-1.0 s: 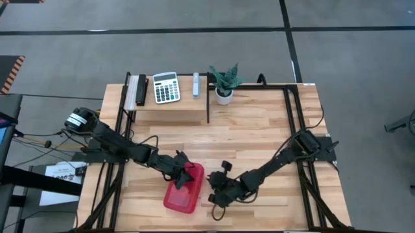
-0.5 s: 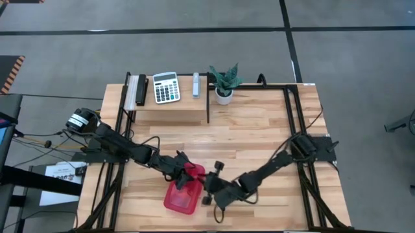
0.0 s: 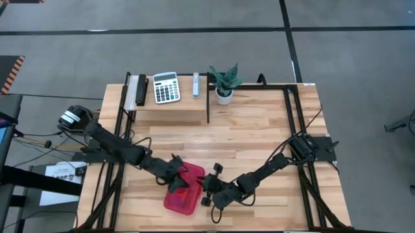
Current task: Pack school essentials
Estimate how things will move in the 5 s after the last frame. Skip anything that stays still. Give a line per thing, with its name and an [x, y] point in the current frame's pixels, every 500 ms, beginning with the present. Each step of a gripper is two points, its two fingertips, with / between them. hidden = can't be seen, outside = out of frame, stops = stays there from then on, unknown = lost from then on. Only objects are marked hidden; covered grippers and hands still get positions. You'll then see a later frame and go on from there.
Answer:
pink plastic pencil case: [185, 188] [185, 188] [185, 188] [187, 186] [192, 180] [201, 177] [206, 177] stops
robot's left gripper: [190, 187]/[190, 187] [166, 208]/[166, 208] [161, 213]/[161, 213] [170, 208]/[170, 208] [171, 190]/[171, 190] [181, 173]/[181, 173] [182, 168]/[182, 168] [148, 135]/[148, 135] [149, 151]/[149, 151] [148, 168]/[148, 168] [153, 164]/[153, 164]
robot's right gripper: [198, 182]/[199, 179] [197, 181]/[199, 178] [196, 181]/[198, 178] [197, 180]/[198, 177] [198, 186]/[200, 183] [198, 186]/[199, 182] [201, 169]/[203, 165] [251, 120]/[253, 117] [264, 120]/[266, 117] [261, 125]/[262, 123] [261, 125]/[262, 123]

